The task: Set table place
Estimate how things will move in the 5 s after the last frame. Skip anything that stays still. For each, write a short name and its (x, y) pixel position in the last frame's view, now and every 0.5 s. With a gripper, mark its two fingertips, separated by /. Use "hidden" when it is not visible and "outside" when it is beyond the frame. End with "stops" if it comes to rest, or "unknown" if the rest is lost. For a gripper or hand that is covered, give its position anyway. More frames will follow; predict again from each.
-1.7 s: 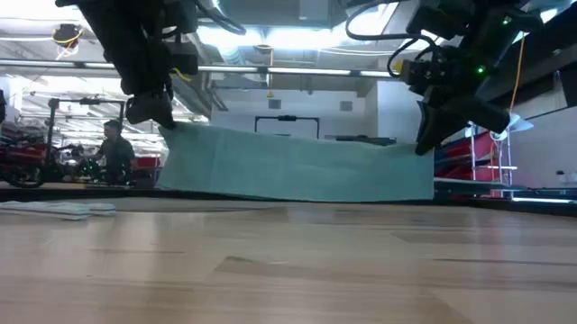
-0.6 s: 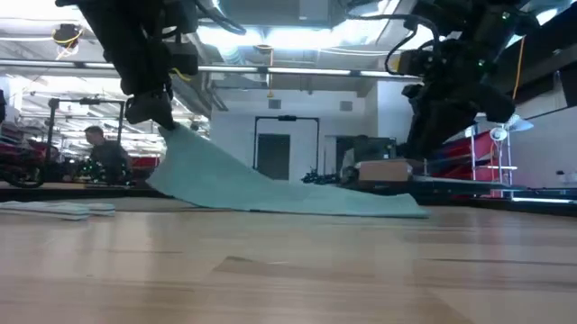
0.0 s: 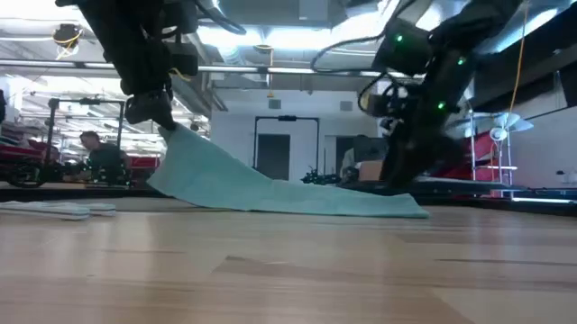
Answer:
green cloth napkin: (261, 184) (261, 184) (261, 185) (261, 185) (261, 185) (261, 185) (265, 185) (283, 176) (293, 145) (285, 138) (242, 183)
left gripper: (169, 130)/(173, 128) (169, 130)/(173, 128) (169, 130)/(173, 128) (169, 130)/(173, 128) (169, 131)/(173, 129) (169, 131)/(173, 129) (169, 131)/(173, 129) (170, 127)/(174, 125) (176, 108)/(181, 106) (176, 99)/(181, 97) (168, 125)/(173, 123)
right gripper: (393, 191)/(380, 183) (383, 201)/(376, 191) (378, 202)/(372, 193) (375, 201)/(368, 193) (372, 202)/(366, 195) (376, 209)/(371, 203) (375, 199)/(372, 196) (379, 157)/(376, 154) (390, 134)/(387, 131) (399, 112)/(395, 109) (402, 105)/(395, 102)

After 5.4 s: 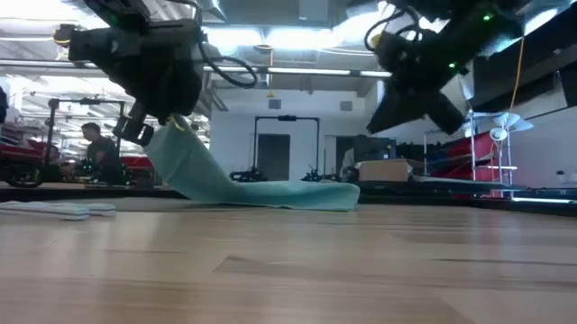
green cloth napkin: (242, 185) (242, 185) (242, 185) (242, 185) (278, 182) (301, 162) (318, 145) (306, 147) (295, 180) (285, 192) (280, 198)
left gripper: (168, 126)/(173, 124) (168, 126)/(173, 124) (168, 127)/(173, 125) (168, 127)/(173, 125) (179, 121)/(185, 119) (158, 98)/(163, 96) (133, 79)/(139, 77) (104, 93)/(110, 91) (114, 157)/(121, 155) (146, 158)/(152, 157) (154, 168)/(160, 167)
right gripper: (375, 133)/(366, 129) (354, 171)/(344, 162) (341, 190)/(334, 176) (343, 189)/(339, 184) (362, 150)/(359, 147) (411, 108)/(407, 104) (456, 77)/(450, 73) (472, 99)/(466, 96) (450, 141)/(445, 138) (426, 164)/(421, 162) (416, 182)/(412, 179)

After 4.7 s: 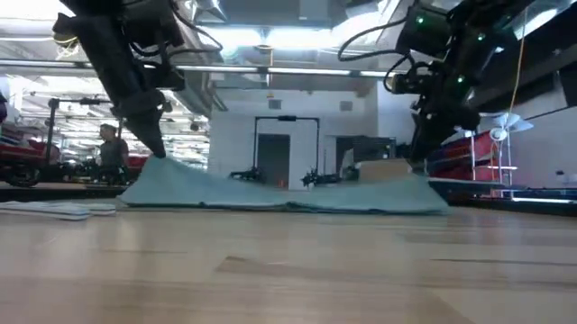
green cloth napkin: (281, 196) (280, 199) (278, 202) (288, 205) (302, 208) stops
round grey placemat: (171, 205) (171, 205) (171, 205) (163, 208) (151, 211) (150, 210) (150, 210) (153, 210) (158, 209) (163, 208) (168, 207)
pale white and teal cutlery: (56, 211) (56, 211) (56, 211) (44, 212) (26, 215) (20, 216) stops
left gripper: (159, 158)/(164, 157) (152, 175)/(158, 174) (144, 191)/(151, 190) (141, 198)/(148, 198) (141, 198)/(148, 198) (141, 194)/(148, 193) (129, 203)/(135, 203) (130, 204)/(137, 203) (138, 203)/(144, 202) (145, 202)/(151, 201) (148, 201)/(154, 201)
right gripper: (417, 174)/(412, 171) (416, 187)/(411, 185) (415, 201)/(410, 198) (416, 204)/(411, 201) (411, 197)/(405, 195) (386, 188)/(381, 185) (398, 207)/(393, 205) (340, 163)/(335, 160) (282, 143)/(277, 137) (254, 173)/(249, 166) (240, 212)/(234, 208)

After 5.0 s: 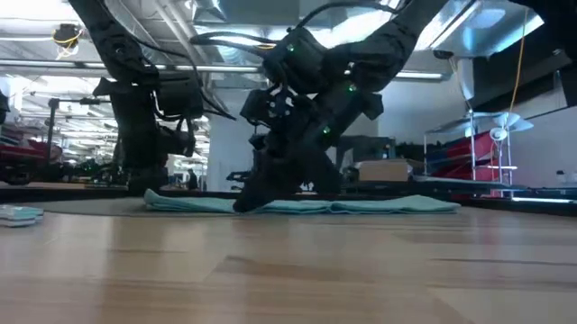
green cloth napkin: (301, 205) (290, 212) (306, 218) (311, 220) (311, 220) (311, 220) (311, 220) (300, 221) (291, 223) stops
round grey placemat: (168, 207) (170, 206) (172, 206) (176, 206) (179, 206) stops
left gripper: (148, 201)/(154, 201) (149, 201)/(154, 201) (152, 201)/(158, 201) (160, 202)/(166, 202) (165, 202)/(170, 202) stops
right gripper: (240, 212)/(234, 208) (285, 224)/(278, 221) (363, 218)/(356, 214) (363, 190)/(357, 186) (366, 182)/(361, 178) (402, 200)/(397, 197) (392, 204)/(388, 201) (369, 206)/(364, 203) (351, 200)/(345, 197) (343, 190)/(338, 187) (349, 191)/(343, 187)

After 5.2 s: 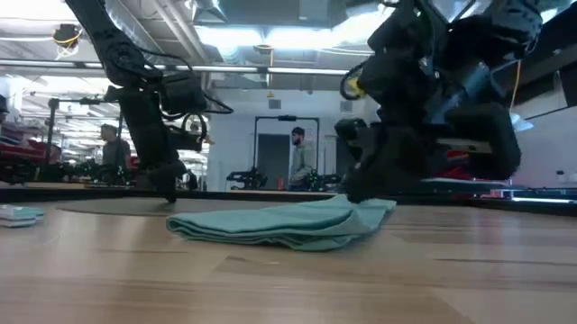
green cloth napkin: (288, 223) (326, 223) (398, 223) (422, 225) (446, 226) (446, 226) (446, 226) (441, 225) (434, 210) (420, 172) (400, 148)
left gripper: (170, 202)/(175, 202) (168, 202)/(173, 202) (168, 202)/(173, 202) (168, 202)/(174, 202) (169, 202)/(174, 202) (174, 198)/(180, 197) (180, 193)/(185, 192) stops
right gripper: (354, 202)/(348, 198) (397, 217)/(389, 214) (442, 218)/(427, 215) (453, 198)/(441, 194) (465, 178)/(455, 172) (507, 214)/(473, 194) (549, 250)/(491, 216) (549, 254)/(513, 226) (531, 213)/(518, 195) (484, 128)/(477, 116) (420, 83)/(414, 74)

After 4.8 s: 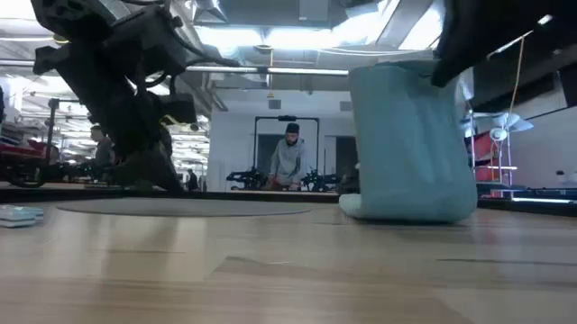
green cloth napkin: (408, 148) (389, 148) (386, 155) (382, 175) (384, 183) (391, 200) (392, 204) stops
left gripper: (179, 194)/(184, 193) (177, 193)/(182, 192) (175, 193)/(180, 191) (175, 193)/(180, 191) (175, 193)/(180, 191) (177, 191)/(183, 189) (196, 182)/(202, 179) (227, 165)/(232, 162) (268, 139)/(273, 136) (302, 130)/(307, 127) (331, 153)/(336, 149)
right gripper: (440, 86)/(435, 76) (389, 77)/(384, 70) (389, 88)/(383, 83) (380, 131)/(375, 126) (378, 153)/(372, 148) (386, 156)/(371, 151) (395, 157)/(383, 150) (409, 141)/(401, 136) (414, 125)/(406, 121) (400, 147)/(393, 141) (396, 179)/(389, 173)

